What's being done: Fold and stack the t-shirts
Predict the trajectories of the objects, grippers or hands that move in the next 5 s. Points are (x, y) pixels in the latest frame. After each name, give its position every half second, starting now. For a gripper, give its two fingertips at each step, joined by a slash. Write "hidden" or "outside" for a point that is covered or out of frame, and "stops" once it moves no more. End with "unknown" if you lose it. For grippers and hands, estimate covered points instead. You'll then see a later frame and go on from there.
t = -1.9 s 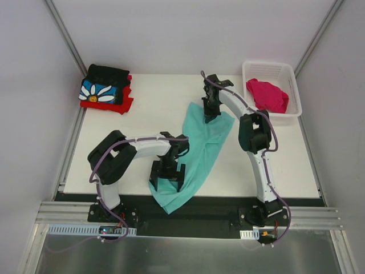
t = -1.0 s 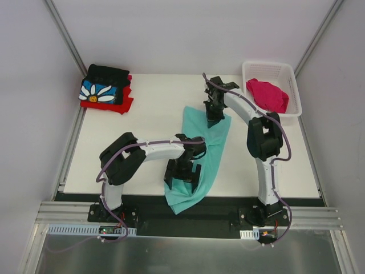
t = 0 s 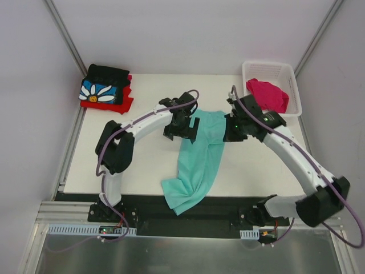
teal t-shirt: (197, 160) (197, 160) (194, 158) (190, 156) (187, 154) (181, 150) (176, 145) (172, 142) stops
robot's left gripper: (174, 139)/(193, 143) (184, 121)/(201, 125) (195, 131)/(210, 134) (190, 123)/(204, 123) (176, 114)/(190, 113) (161, 106)/(175, 104) (155, 112)/(170, 110) (144, 111)/(161, 106) (147, 159)/(162, 149) (149, 166)/(162, 154) (149, 181)/(160, 167)
robot's right gripper: (224, 140)/(224, 140) (224, 164)/(237, 163) (220, 165)/(232, 163) (220, 165)/(232, 164) (220, 167)/(231, 166) (203, 180)/(213, 177) (188, 173)/(198, 168) (194, 166)/(203, 164) (197, 161)/(205, 161) (200, 166)/(208, 168) (200, 173)/(208, 177)

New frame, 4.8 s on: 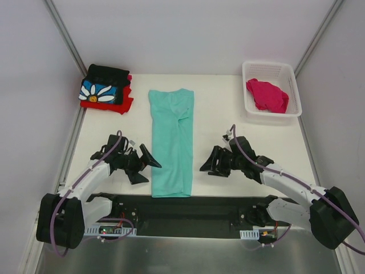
robot's left gripper: (149, 179)/(161, 165) (149, 187)/(160, 173) (151, 188)/(161, 174) (153, 192)/(162, 177) (154, 193)/(162, 179) (155, 192)/(160, 184) (157, 192)/(158, 190) (158, 185)/(158, 185) stops
robot's right gripper: (200, 169)/(208, 173) (195, 175)/(202, 179) (191, 178)/(198, 182) (188, 181)/(195, 185) (185, 183)/(191, 186) (185, 183)/(191, 186) (185, 183)/(191, 187) (183, 183)/(189, 186) (185, 184)/(190, 187) (188, 187)/(193, 190) (185, 190)/(191, 193)

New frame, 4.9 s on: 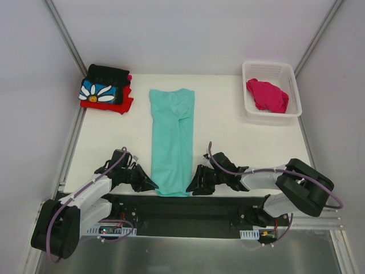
robot's right gripper: (186, 190)/(192, 193) (183, 190)/(184, 191) (183, 193)/(184, 193) (186, 199)/(186, 199) (193, 205)/(203, 208) (187, 201)/(196, 204) (185, 197)/(192, 200) (180, 194)/(186, 196) (181, 195)/(182, 195) (183, 200)/(184, 201) (187, 192)/(188, 192)

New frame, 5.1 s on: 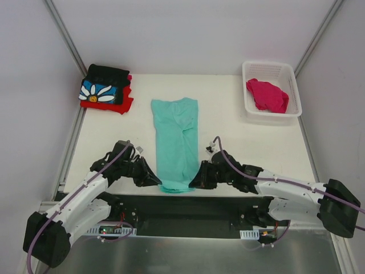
teal t-shirt: (176, 144) (177, 140) (177, 136) (177, 133) (177, 131) stops
robot's left gripper: (161, 182)/(161, 182) (165, 171)/(166, 170) (163, 160)/(163, 160) (163, 150)/(164, 150) (163, 145)/(164, 145) (163, 137)/(163, 137) (163, 135)/(163, 135) (154, 138)/(166, 125) stops
robot's right gripper: (189, 186)/(190, 186) (186, 170)/(187, 170) (189, 156)/(190, 156) (188, 148)/(188, 148) (187, 140)/(188, 140) (188, 131)/(189, 131) (186, 131)/(187, 131) (183, 127)/(191, 130) (186, 128)/(192, 130) (190, 115)/(195, 117) (191, 127)/(195, 130)

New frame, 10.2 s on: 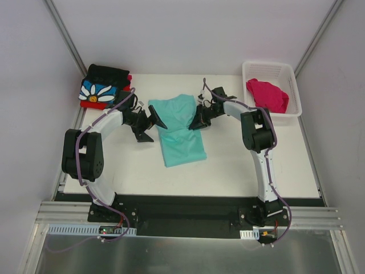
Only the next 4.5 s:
robot's left gripper: (154, 140)/(167, 127) (154, 140)/(167, 127) (155, 140)/(167, 128) (155, 140)/(167, 128) (156, 143)/(169, 130) (163, 157)/(174, 144) (165, 159)/(175, 145) (169, 162)/(178, 149) (167, 164)/(178, 151) (168, 164)/(180, 152)
robot's right gripper: (189, 129)/(190, 129) (189, 125)/(189, 125) (190, 123)/(190, 123) (194, 120)/(195, 121) (194, 122)/(199, 125) (201, 130)/(206, 132) (207, 141)/(212, 144) stops

